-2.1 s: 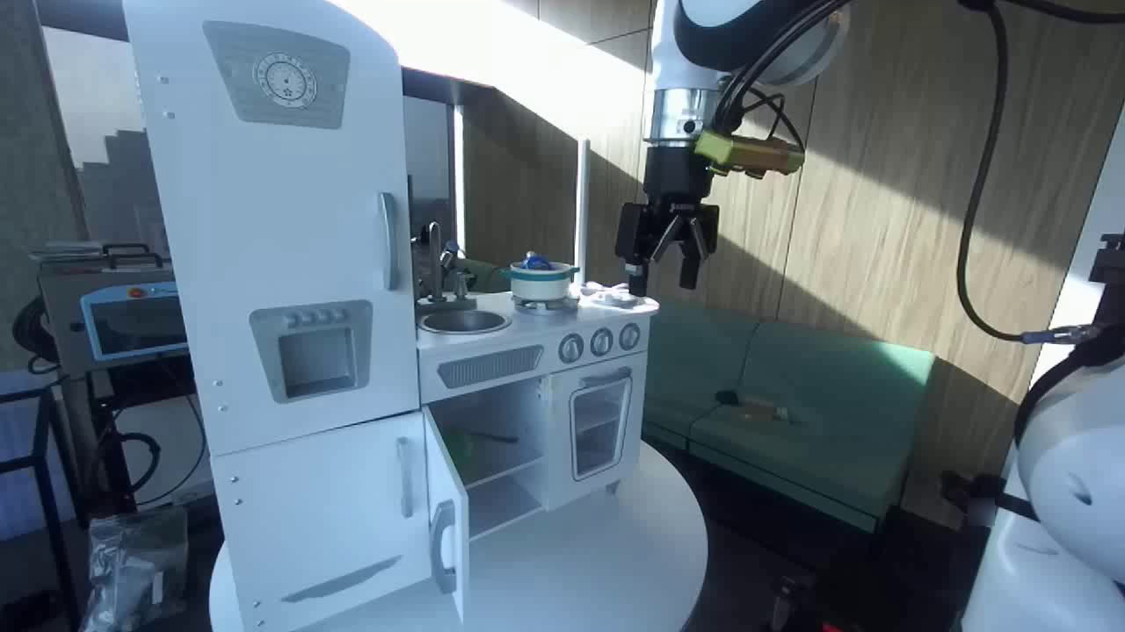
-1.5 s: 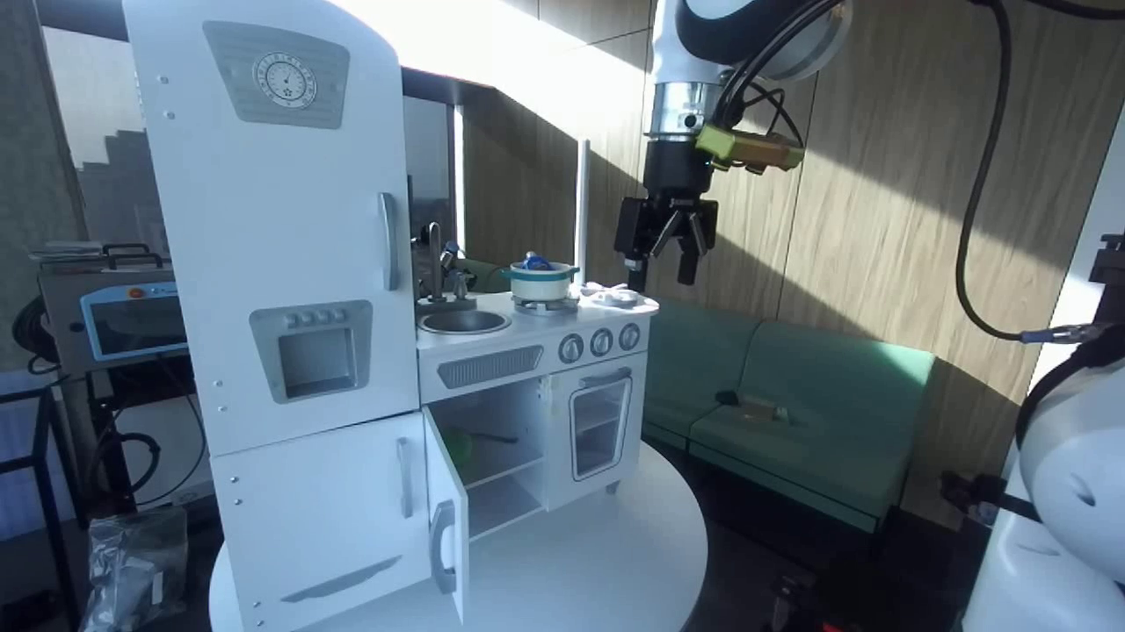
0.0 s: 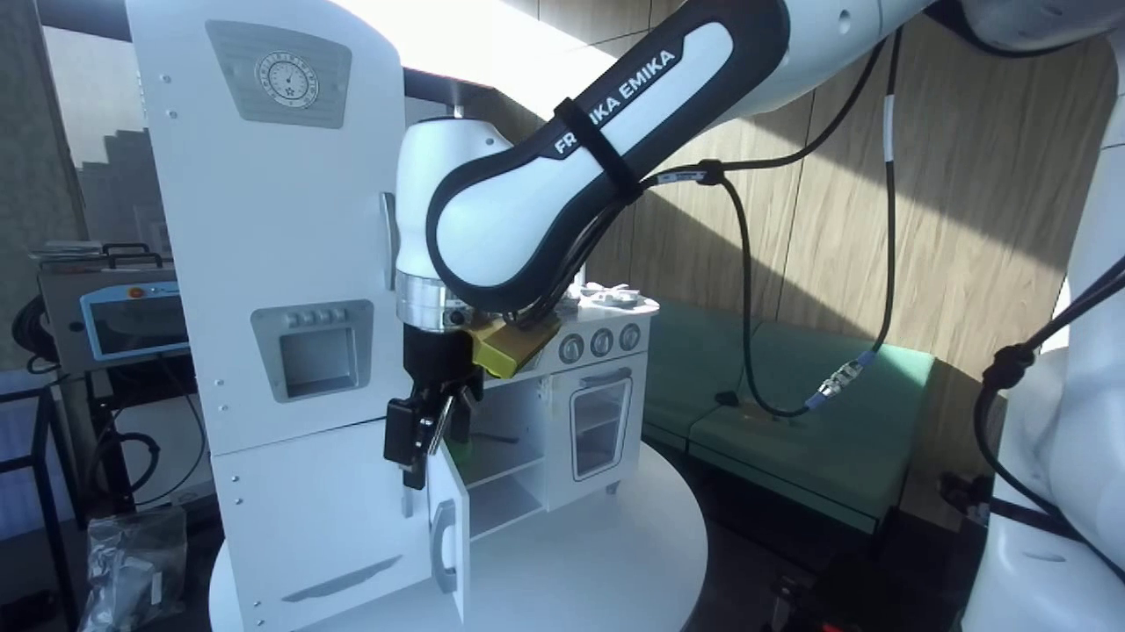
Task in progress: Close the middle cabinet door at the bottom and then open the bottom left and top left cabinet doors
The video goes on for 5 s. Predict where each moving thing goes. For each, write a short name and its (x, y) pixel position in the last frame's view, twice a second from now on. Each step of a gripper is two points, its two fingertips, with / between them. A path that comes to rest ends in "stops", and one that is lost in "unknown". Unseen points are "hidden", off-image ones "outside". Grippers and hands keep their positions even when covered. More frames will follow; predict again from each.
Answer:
small white cabinet door with grey handle: (447, 507) (453, 506) (475, 496) (498, 477) (500, 454) (496, 446) stops
gripper: (458, 439)/(418, 482) (424, 477)/(383, 521) (437, 469)/(399, 511) (481, 449)/(444, 488) (497, 426)/(460, 459) (510, 407)/(485, 442) (510, 418)/(493, 456) (511, 423)/(494, 462) (507, 478)/(500, 523) (462, 489)/(454, 541) (434, 466)/(417, 518)

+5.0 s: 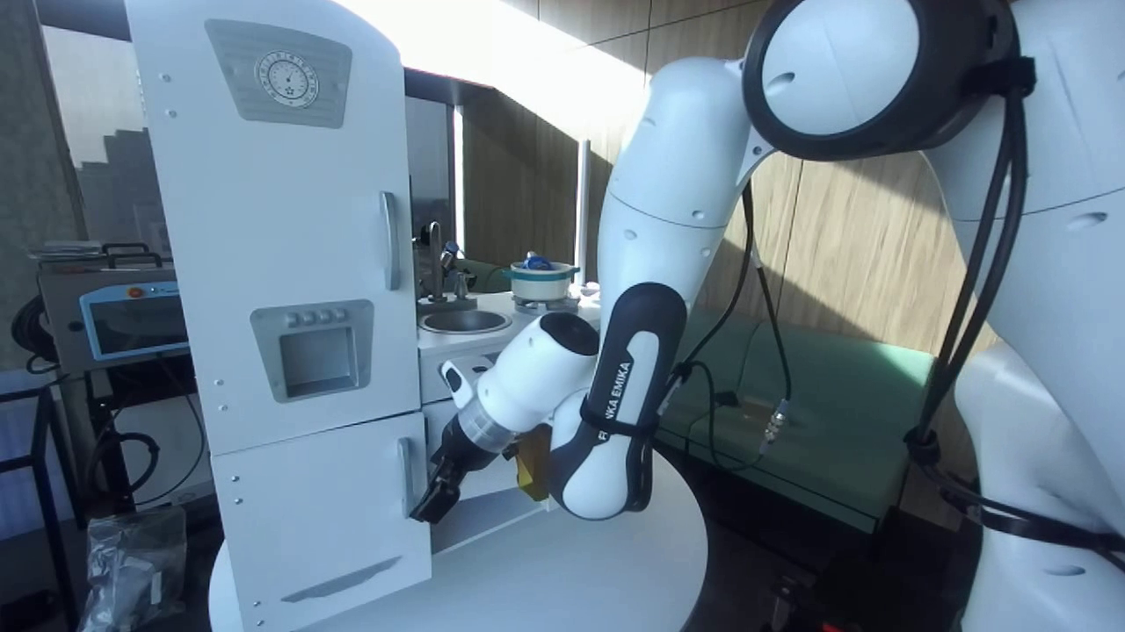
gripper: (434, 466)/(417, 518) (425, 462)/(406, 516) (421, 476)/(399, 533) (410, 470)/(385, 526) (406, 460)/(378, 514) (429, 461)/(403, 512) (418, 454)/(392, 504) (407, 468)/(385, 522) (410, 500)/(397, 559) (451, 521)/(440, 582) (475, 479)/(457, 537)

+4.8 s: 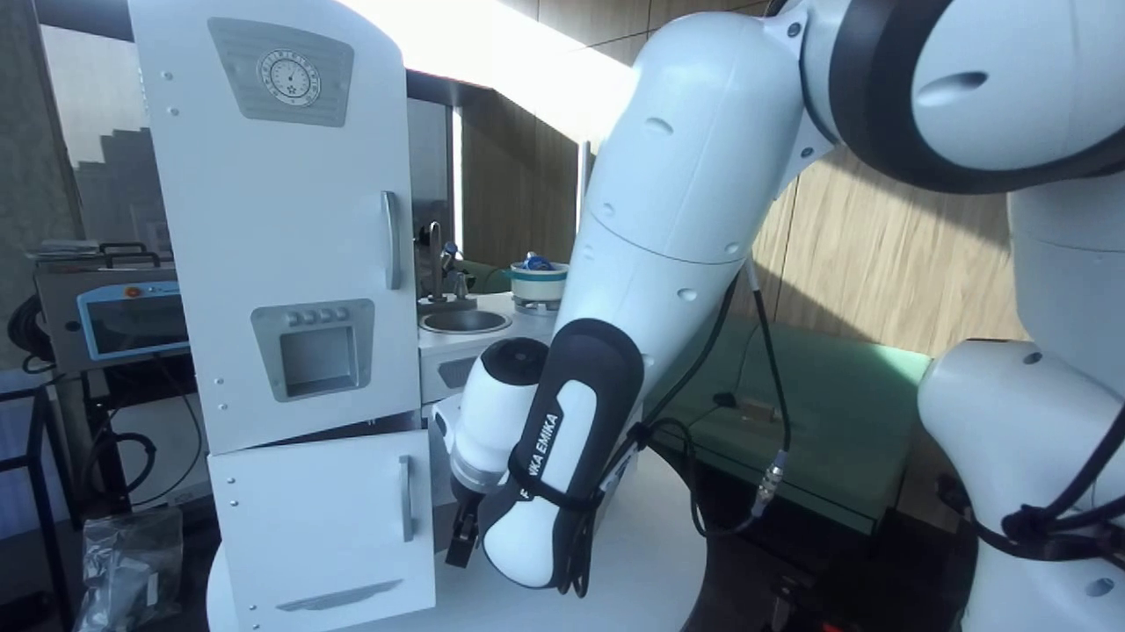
white toy freezer door with grey trim: (327, 535) (327, 535) (327, 535) (327, 535) (327, 535) (327, 535) (327, 535) (327, 535) (327, 535) (318, 552) (279, 567)
gripper: (474, 496)/(457, 555) (468, 450)/(448, 509) (448, 432)/(436, 495) (438, 436)/(433, 502) (443, 434)/(438, 499) (436, 392)/(429, 453) (426, 407)/(424, 464) (421, 410)/(419, 464) (420, 422)/(420, 472) (384, 468)/(389, 524) (362, 505)/(379, 570)

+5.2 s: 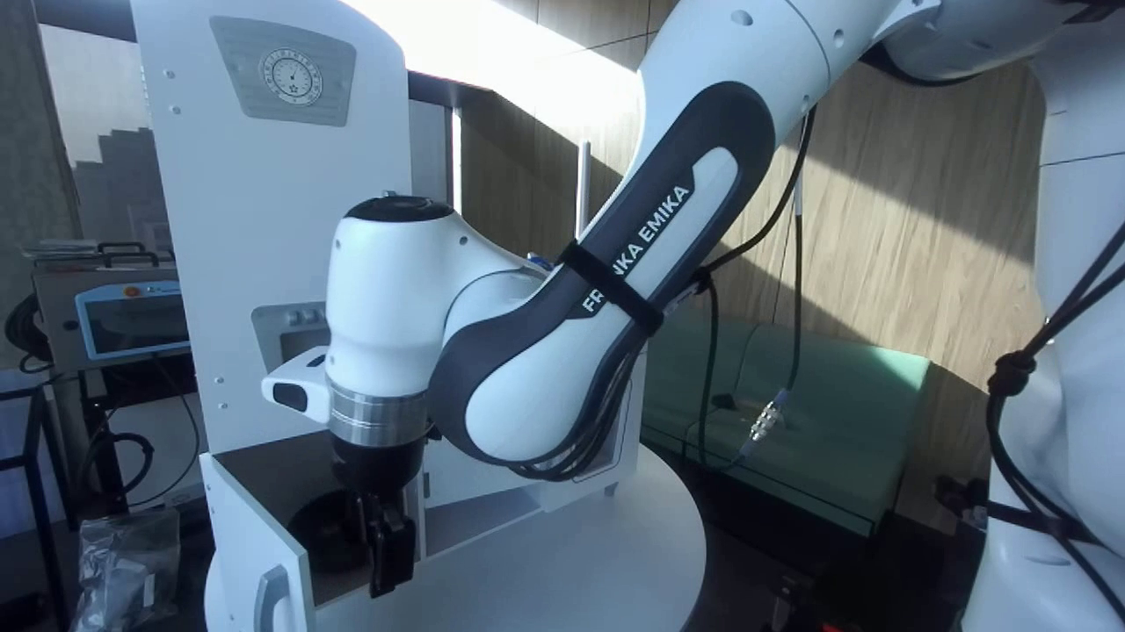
white toy freezer door with grey trim: (258, 571) (181, 572) (141, 569) (130, 564) stops
tall white toy fridge door with clock: (287, 216) (285, 218) (283, 218) (283, 218) (283, 218) (280, 219) (279, 223) (268, 228) (192, 253) (94, 285) (85, 275)
gripper: (358, 516)/(381, 585) (391, 392)/(405, 456) (435, 273)/(425, 325) (440, 198)/(414, 247) (457, 165)/(425, 209) (441, 196)/(410, 238) (439, 229)/(410, 274) (440, 290)/(417, 344) (443, 313)/(428, 374) (512, 314)/(505, 366) (558, 377)/(557, 431)

